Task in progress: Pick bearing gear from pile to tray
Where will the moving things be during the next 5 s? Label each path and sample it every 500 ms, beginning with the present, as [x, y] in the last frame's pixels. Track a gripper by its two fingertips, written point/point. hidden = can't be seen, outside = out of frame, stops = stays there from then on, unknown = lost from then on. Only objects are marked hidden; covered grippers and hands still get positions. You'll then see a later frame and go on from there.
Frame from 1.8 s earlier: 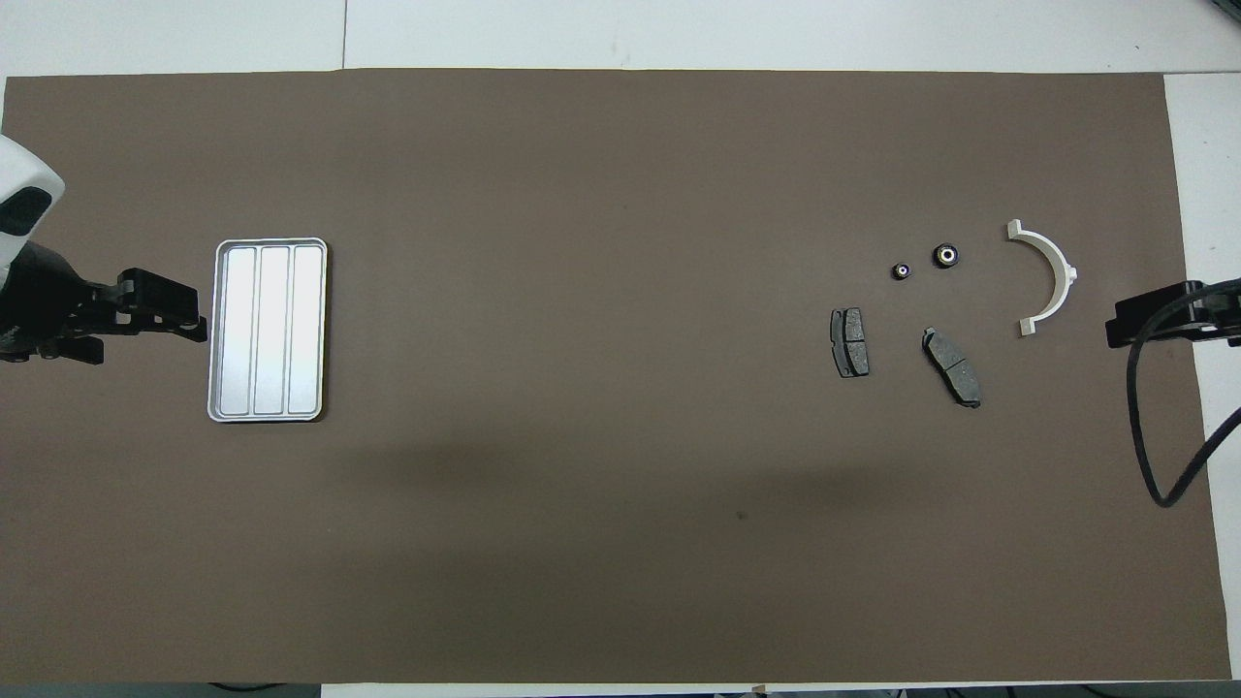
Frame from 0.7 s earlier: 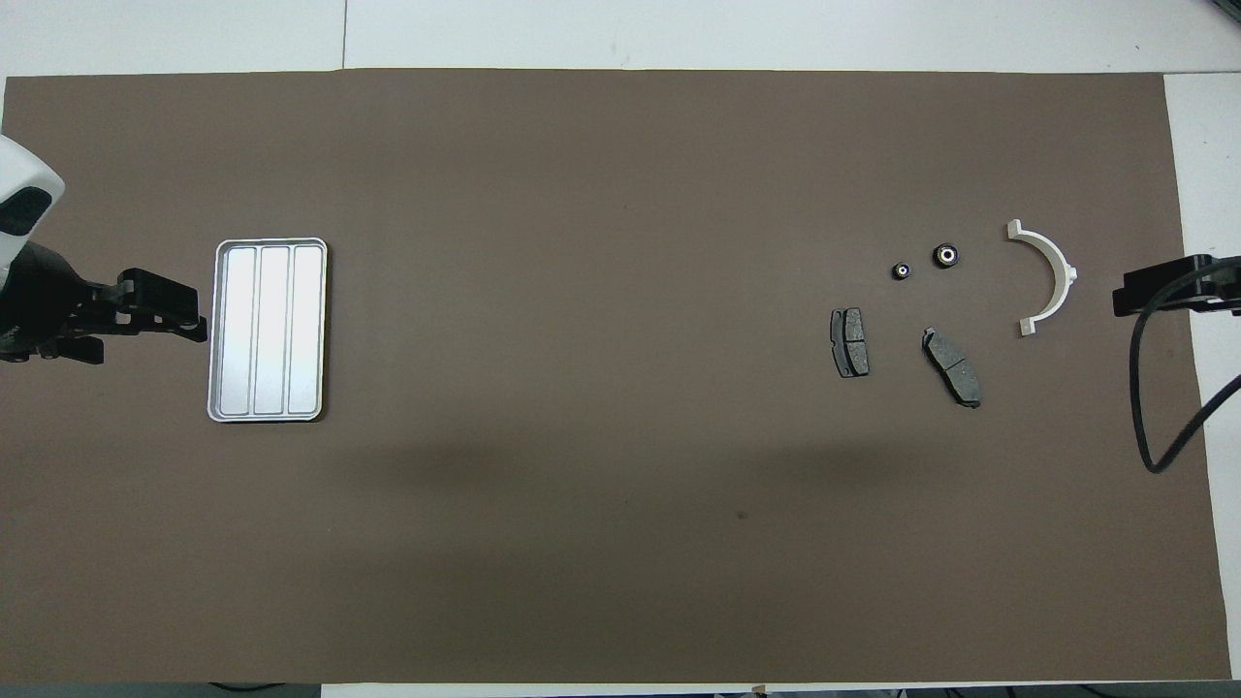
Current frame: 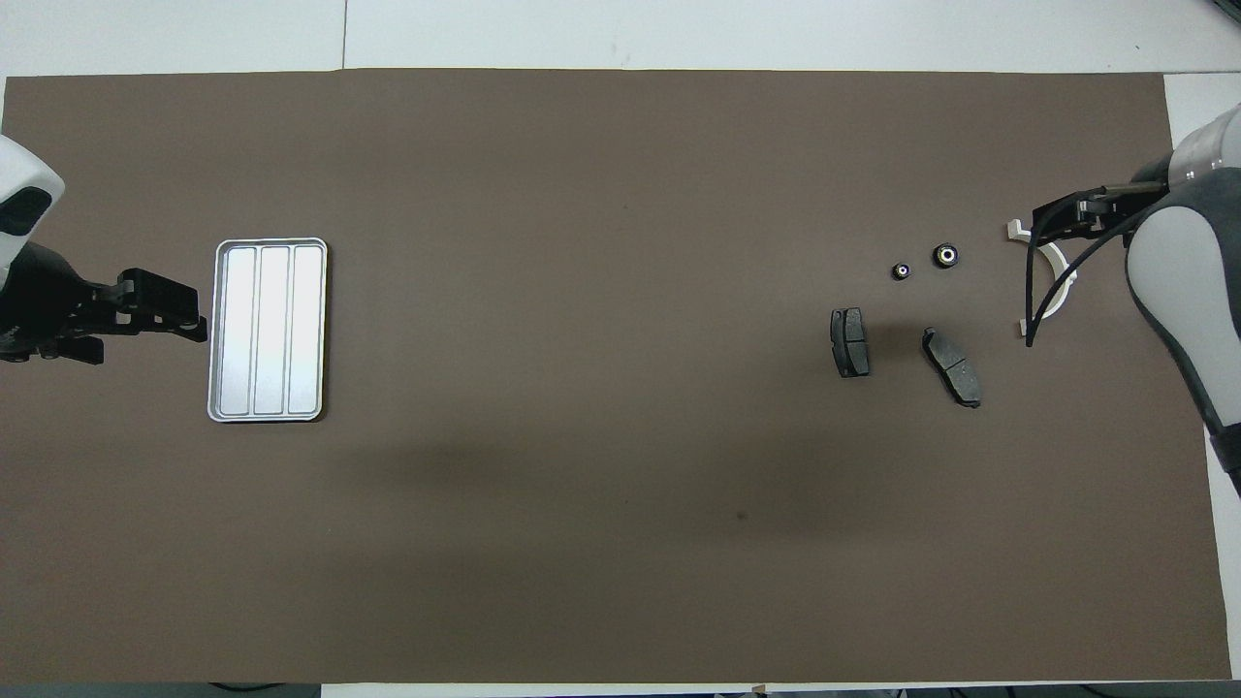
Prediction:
robot's right gripper: [1127, 236]/[1039, 236] [1062, 223]/[986, 225] [1024, 224]/[955, 226] [995, 228]/[929, 232] [991, 233]/[926, 239] [996, 242]/[934, 249] [991, 249]/[931, 256] [988, 257]/[928, 264] [966, 261]/[942, 264] [971, 244]/[947, 247] [904, 212]/[877, 212]

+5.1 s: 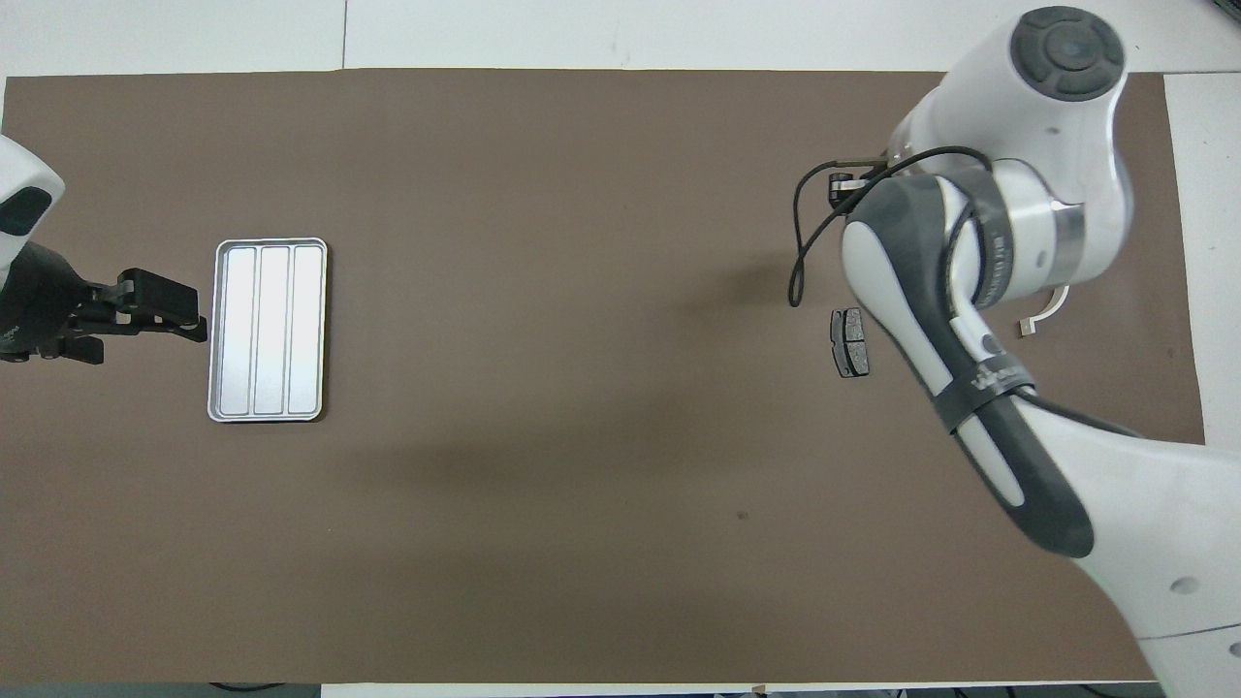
robot's left gripper: [196, 329]/[98, 351] [196, 329]/[98, 351] [196, 329]/[98, 351] [196, 329]/[98, 351] [196, 329]/[98, 351] [196, 329]/[98, 351] [200, 329]/[102, 350] [290, 309]/[191, 328] [491, 297]/[410, 328] [628, 309]/[559, 337] [663, 322]/[600, 353]
robot's right gripper: [879, 216]/[852, 216] [721, 286]/[695, 280] [662, 331]/[638, 324] [647, 354]/[624, 348] [655, 366]/[630, 359] [686, 337]/[631, 323] [899, 233]/[840, 237] [930, 243]/[874, 254] [941, 253]/[887, 265] [937, 255]/[883, 268] [930, 257]/[877, 269]

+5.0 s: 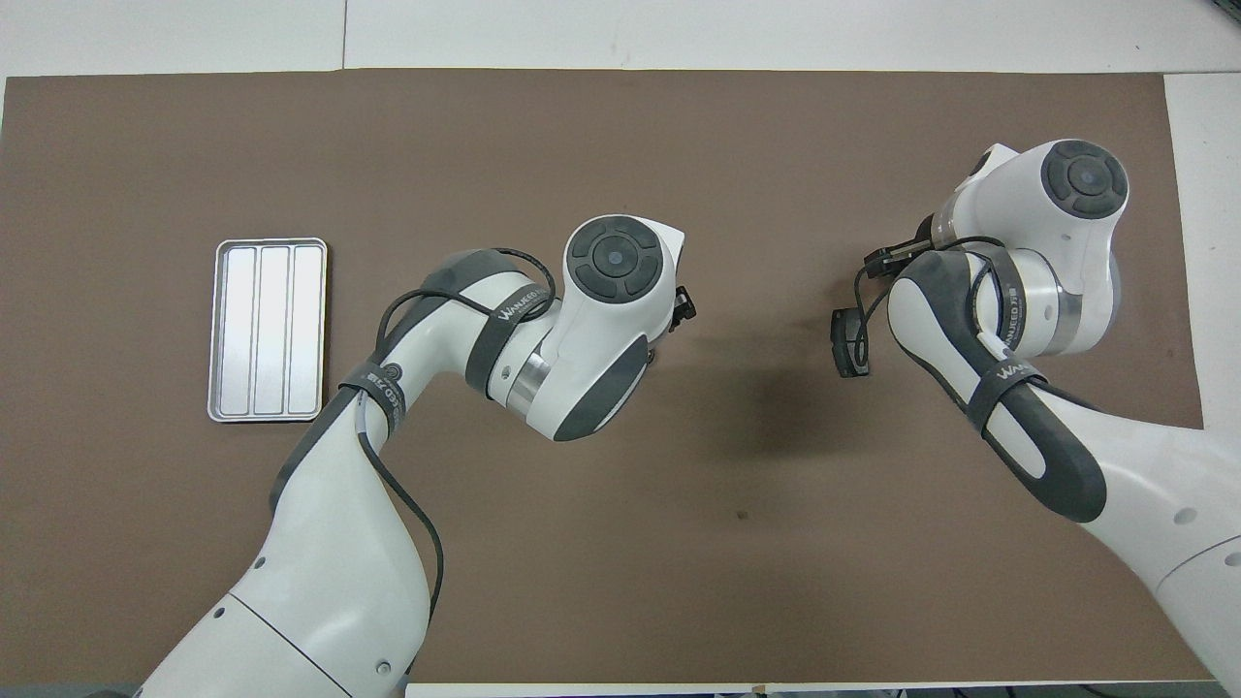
larger black bearing gear: hidden hidden hidden hidden hidden hidden [359, 341] [297, 356] [263, 362] [273, 370] [281, 372]
robot's left gripper: [663, 321]/[600, 353] [673, 339]/[614, 370] [669, 334]/[611, 365] [662, 342]/[618, 366] [646, 349]/[624, 360] [545, 307]/[521, 319] [384, 327]/[356, 335] [312, 349]/[286, 353] [274, 352]/[248, 356] [282, 365]/[257, 369] [292, 368]/[268, 372]
robot's right gripper: [930, 256]/[877, 269] [917, 266]/[880, 275] [919, 251]/[902, 254] [945, 212]/[927, 216] [923, 206]/[905, 210] [887, 211]/[868, 213] [748, 260]/[729, 257] [651, 321]/[634, 316] [642, 346]/[626, 341] [658, 351]/[620, 340] [712, 299]/[650, 284]

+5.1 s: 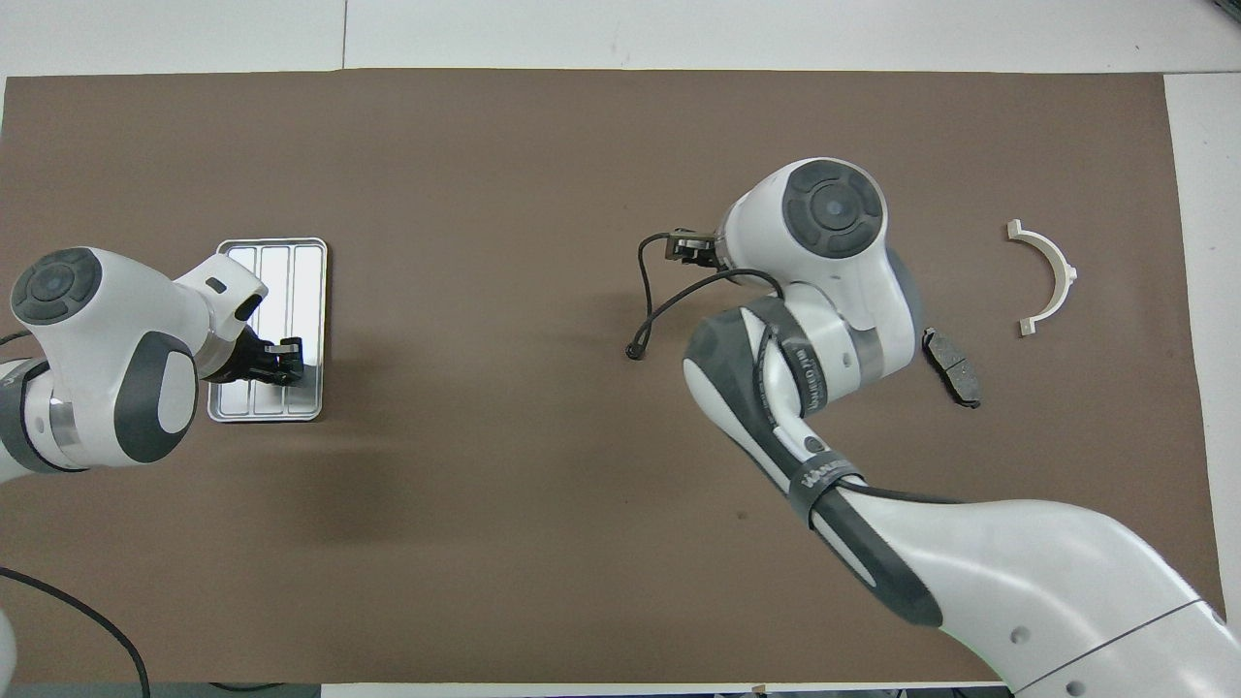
smaller black bearing gear: [632, 351] [632, 351] [632, 351] [632, 351] [632, 351] hidden hidden hidden hidden hidden [326, 254]
robot's left gripper: [293, 368]/[269, 372] [305, 359]/[240, 370] [361, 317]/[291, 339] [524, 306]/[459, 342] [617, 305]/[557, 340] [655, 323]/[598, 355] [660, 333]/[606, 363] [654, 338]/[615, 361] [642, 343]/[627, 352] [545, 296]/[530, 305] [367, 249]/[349, 255]
robot's right gripper: [751, 268]/[687, 258] [961, 195]/[893, 208] [1095, 227]/[1009, 243] [1182, 278]/[1088, 293] [1205, 298]/[1105, 314] [1200, 315]/[1101, 330] [1211, 326]/[1112, 339] [1227, 331]/[1126, 342] stops

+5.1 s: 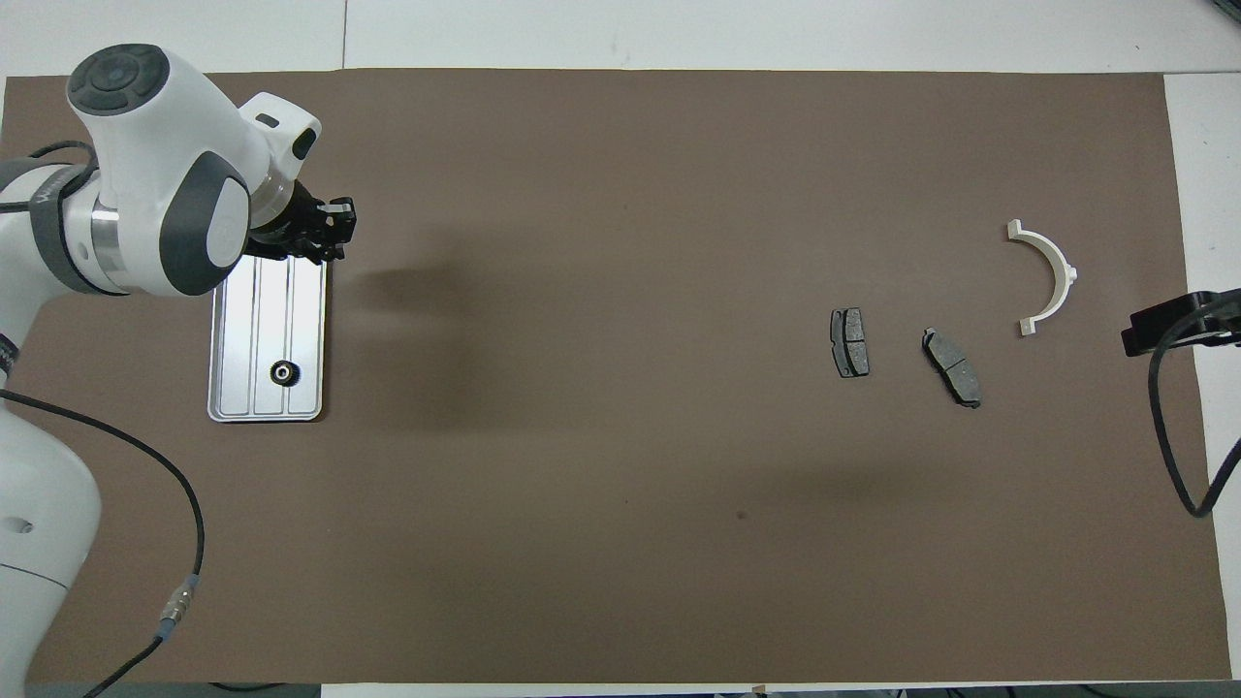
smaller black bearing gear: [326, 254] [283, 274] [284, 295] stops
robot's left gripper: [338, 250]/[320, 255] [290, 272]/[273, 276] [291, 291]/[274, 295] [296, 297]/[279, 301] [309, 288]/[255, 299] [268, 263]/[192, 279] [225, 291]/[138, 308] [180, 319]/[81, 339] [183, 325]/[85, 345] [173, 325]/[73, 342] [173, 311]/[73, 327]

